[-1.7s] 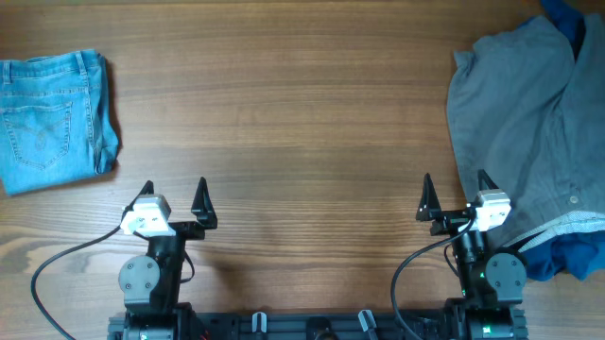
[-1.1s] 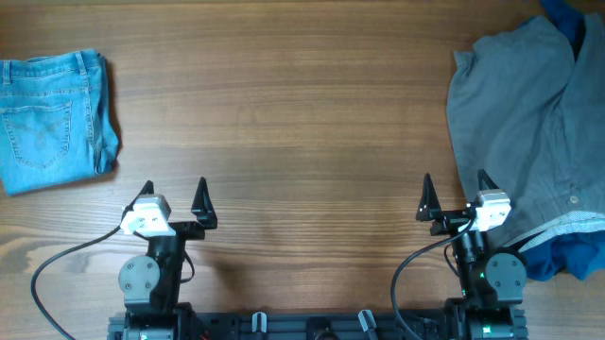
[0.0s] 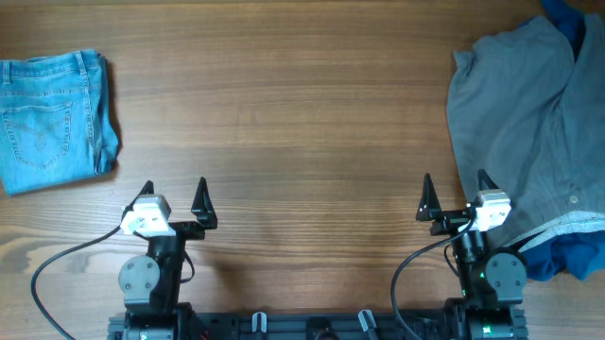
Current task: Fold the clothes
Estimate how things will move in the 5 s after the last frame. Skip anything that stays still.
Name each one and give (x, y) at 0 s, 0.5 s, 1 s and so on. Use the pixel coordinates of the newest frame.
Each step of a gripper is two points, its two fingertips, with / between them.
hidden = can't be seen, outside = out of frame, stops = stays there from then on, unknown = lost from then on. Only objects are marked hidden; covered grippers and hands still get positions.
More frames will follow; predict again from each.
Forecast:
grey shorts: (535, 130) (535, 130) (535, 130) (535, 130) (529, 124) (518, 115) (461, 123) (422, 130) (420, 130) (379, 133) (278, 139)
robot's left gripper: (152, 182)/(201, 179) (153, 182)/(201, 179) (149, 178)/(198, 171) (149, 172)/(198, 162) (149, 172)/(198, 162) (149, 171)/(198, 161) (148, 165)/(197, 156) (171, 160)/(215, 152) (225, 171)/(252, 151) (279, 165)/(279, 165) (145, 104)/(152, 93)
robot's right gripper: (427, 176)/(478, 171) (426, 178)/(475, 175) (442, 158)/(494, 164) (447, 172)/(494, 179) (485, 190)/(486, 190) (435, 125)/(436, 125) (306, 128)/(309, 127) (299, 136)/(335, 136) (405, 133)/(448, 148) (407, 137)/(451, 151) (396, 118)/(436, 132)

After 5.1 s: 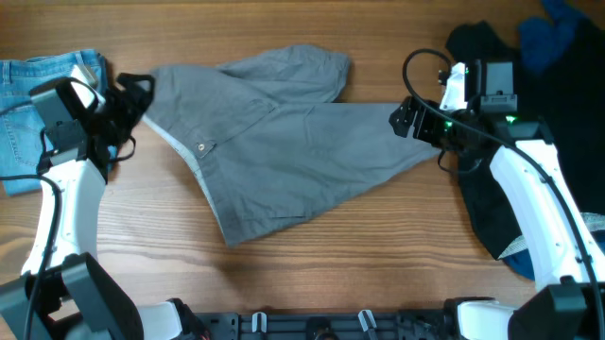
grey shorts: (276, 138) (276, 138) (276, 138) (288, 132) (300, 126) (310, 121) (310, 121) (306, 123) (291, 130) stops
robot's left gripper: (137, 109)/(155, 80) (215, 204)/(247, 176) (231, 219)/(267, 199) (230, 219)/(266, 198) (230, 222)/(265, 200) (238, 235)/(256, 199) (244, 234)/(254, 210) (241, 221)/(241, 220) (189, 216)/(189, 216) stops
robot's right gripper: (391, 118)/(431, 131) (344, 77)/(375, 79) (326, 88)/(340, 92) (375, 45)/(378, 46) (408, 88)/(430, 103) (431, 125)/(470, 149) (434, 130)/(473, 155) (435, 139)/(474, 165) (404, 198)/(438, 225) (400, 210)/(418, 229) (406, 225)/(406, 226)

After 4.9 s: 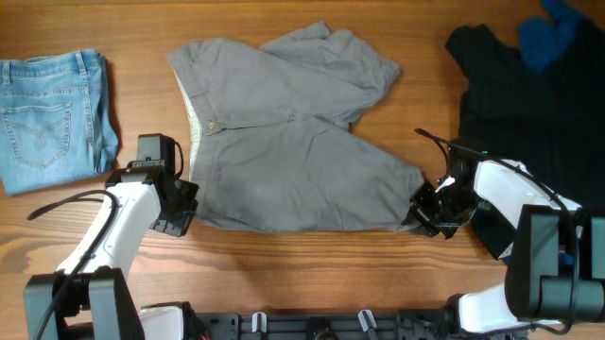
grey shorts: (285, 132) (311, 131) (337, 129) (333, 132) (313, 132) (307, 128) (309, 128) (314, 126) (303, 139) (288, 136) (292, 140)
robot's left gripper: (189, 217)/(189, 216) (182, 193)/(182, 193) (200, 189)/(200, 189) (195, 182)/(195, 181) (182, 167)/(182, 167) (173, 157)/(179, 146) (175, 190)/(202, 155) (217, 185)/(229, 169) (200, 195)/(200, 194) (200, 123)/(200, 122) (223, 97)/(223, 96)
robot's right gripper: (404, 224)/(409, 229) (435, 163)/(435, 164) (502, 132)/(503, 133) (464, 71)/(465, 71) (395, 42)/(396, 42) (369, 20)/(376, 20) (372, 71)/(408, 74) (378, 89)/(413, 92) (388, 101)/(389, 101) (291, 153)/(292, 152) (250, 172)/(250, 172)

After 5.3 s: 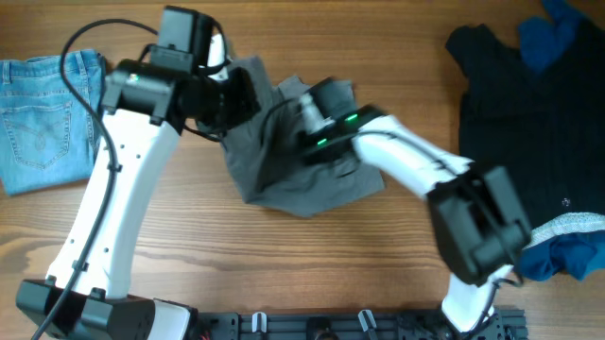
grey shorts: (297, 144) (311, 151) (317, 151) (318, 150) (318, 150) (318, 150) (317, 150) (316, 148) (316, 148) (329, 152) (355, 159)
robot's left gripper: (257, 108)/(257, 108) (318, 127)/(318, 127) (273, 101)/(314, 92) (246, 105)/(281, 93) (321, 135)/(362, 136) (321, 144)/(361, 149) (226, 116)/(267, 103) (225, 119)/(267, 106) stops
robot's right gripper: (303, 153)/(306, 153) (384, 141)/(388, 142) (415, 143)/(419, 144) (391, 141)/(402, 143) (427, 159)/(450, 177) (409, 162)/(431, 175) (363, 173)/(380, 184) (377, 150)/(390, 166) (356, 160)/(361, 164) (370, 164)/(371, 164) (414, 179)/(434, 192)

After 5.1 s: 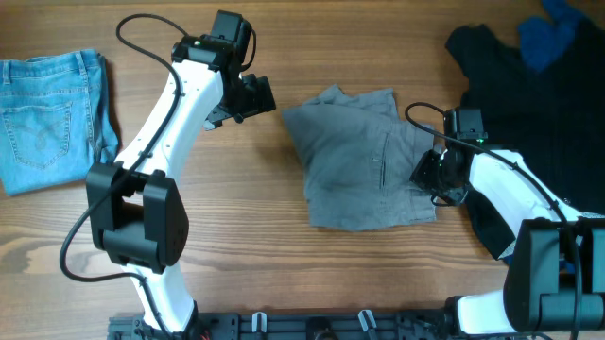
grey shorts: (362, 161) (362, 161) (363, 161) (322, 151) (285, 149) (369, 80) (353, 87) (327, 111) (319, 120) (312, 126) (312, 126)
robot's left gripper: (224, 121)/(267, 108) (224, 121)/(267, 109) (224, 121)/(267, 109) (197, 126)/(239, 109) (179, 123)/(215, 91) (182, 122)/(217, 90) (182, 121)/(217, 89) (182, 121)/(217, 89) (183, 127)/(219, 96) (221, 176)/(256, 150) (226, 171)/(257, 145)
robot's right gripper: (417, 179)/(438, 192) (419, 179)/(443, 192) (420, 178)/(422, 178) (346, 125)/(348, 125) (289, 142)/(290, 141) (444, 42)/(446, 43) (350, 48)/(352, 47) (278, 124)/(284, 120) (290, 98)/(327, 81) (349, 84)/(391, 78) (346, 92)/(387, 83)

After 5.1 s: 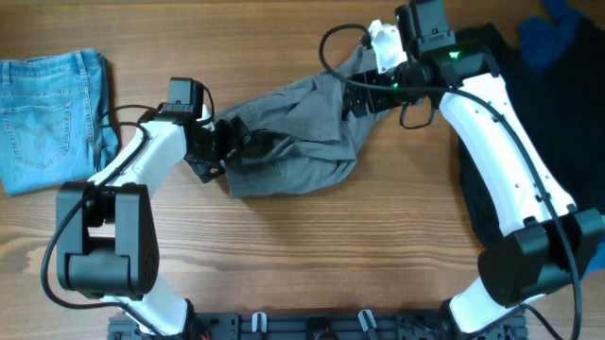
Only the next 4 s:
grey shorts: (312, 126) (311, 126) (310, 126) (309, 126) (310, 124) (311, 123) (311, 123) (318, 121) (327, 121)
robot's left gripper: (226, 169)/(257, 143) (225, 172)/(256, 145) (225, 174)/(256, 147) (222, 174)/(254, 147) (203, 186)/(233, 155) stops
robot's right gripper: (344, 101)/(381, 89) (332, 133)/(333, 133) (392, 11)/(407, 12) (327, 97)/(343, 92) (287, 120)/(306, 110) (266, 125)/(286, 110) (286, 118)/(286, 118) (418, 54)/(419, 54) (449, 117)/(470, 124)

